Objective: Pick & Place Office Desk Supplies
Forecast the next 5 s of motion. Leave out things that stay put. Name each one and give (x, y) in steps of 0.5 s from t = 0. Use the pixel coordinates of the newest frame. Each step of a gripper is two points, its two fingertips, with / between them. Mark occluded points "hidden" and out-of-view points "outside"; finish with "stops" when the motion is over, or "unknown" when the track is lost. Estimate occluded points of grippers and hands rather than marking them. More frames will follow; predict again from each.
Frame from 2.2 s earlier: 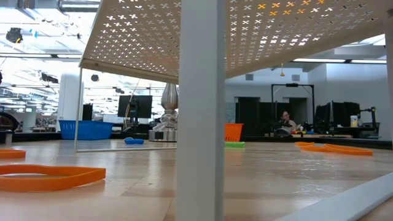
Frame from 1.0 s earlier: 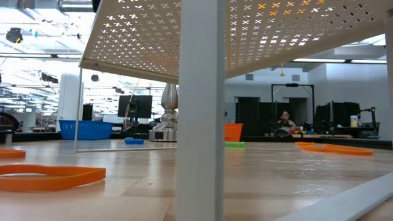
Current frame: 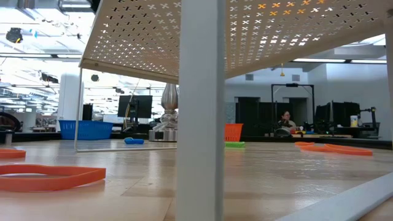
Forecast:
blue scissors: (134, 141) (134, 141) (134, 141) (134, 141) (134, 141) (134, 141) (134, 141) (134, 141) (134, 141) (134, 141) (130, 131)
left gripper: (136, 46)/(152, 42) (139, 54)/(146, 52) (137, 49)/(141, 47) (122, 50)/(126, 49) (94, 87)/(98, 86) (86, 102)/(90, 101) (85, 101)/(93, 100) (94, 97)/(103, 95) (108, 107)/(115, 103) (121, 128)/(126, 124) (124, 129)/(129, 126)

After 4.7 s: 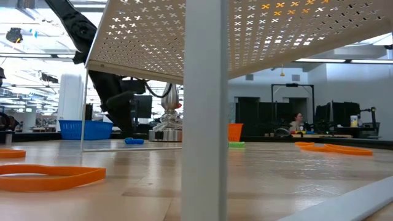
blue scissors: (134, 141) (127, 123) (121, 104) (115, 80) (114, 74) (111, 93) (96, 112) hidden hidden hidden hidden
left gripper: (128, 138)/(133, 134) (121, 122)/(126, 119) (114, 106)/(119, 103) (107, 87)/(111, 84) (107, 75)/(111, 73) (104, 96)/(108, 95) (88, 114)/(91, 112) (88, 108)/(96, 110) (91, 102)/(104, 104) (112, 71)/(126, 70) (130, 35)/(144, 33)

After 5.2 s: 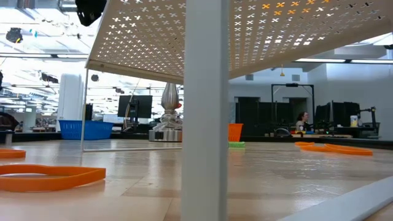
white perforated shelf rack: (212, 64) (212, 64) (212, 64) (213, 65) (215, 65) (218, 66) stops
yellow-orange desk item: (290, 7) (290, 7) (283, 9) (271, 13) (267, 15) (263, 17) (262, 18) (262, 18) (262, 18) (255, 13) (255, 12)
left gripper: (136, 23)/(150, 20) (136, 14)/(150, 12) outside outside outside outside outside outside outside outside outside
right gripper: outside outside (287, 6)/(304, 17) (277, 7)/(295, 21) (278, 8)/(294, 18) (279, 8)/(292, 16) (279, 7)/(291, 15) (278, 6)/(290, 14) (268, 6)/(282, 11) (246, 18)/(257, 22) (246, 20)/(252, 23)

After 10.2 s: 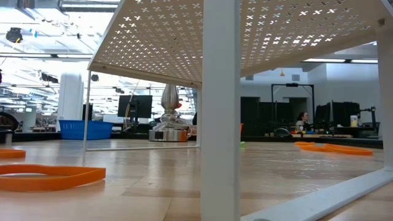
left gripper: outside outside (128, 34)/(132, 33) (112, 69)/(116, 68) (96, 104)/(101, 103) (93, 106)/(101, 106) (90, 108)/(101, 109) (102, 92)/(112, 90) (119, 72)/(129, 67) (137, 51)/(149, 48) (148, 42)/(160, 39)
right gripper: outside outside outside outside outside outside outside outside outside (258, 30)/(273, 34) (256, 82)/(269, 85)

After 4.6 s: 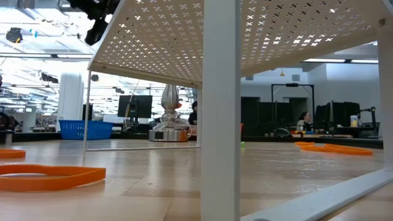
green plastic desk item: (233, 144) (233, 144) (233, 144) (233, 144) (234, 144) (238, 144) (247, 144) hidden hidden hidden hidden
left gripper: (141, 47)/(154, 44) (149, 41)/(162, 38) (150, 39)/(163, 36) (152, 38)/(165, 36) (154, 37)/(167, 35) (154, 37)/(167, 35) (154, 37)/(167, 35) outside outside outside outside
right gripper: (258, 30)/(273, 34) (255, 95)/(268, 98) (249, 119)/(261, 123) (240, 130)/(252, 134) (234, 139)/(245, 143) (239, 144)/(248, 146) (248, 142)/(253, 143) outside outside outside outside

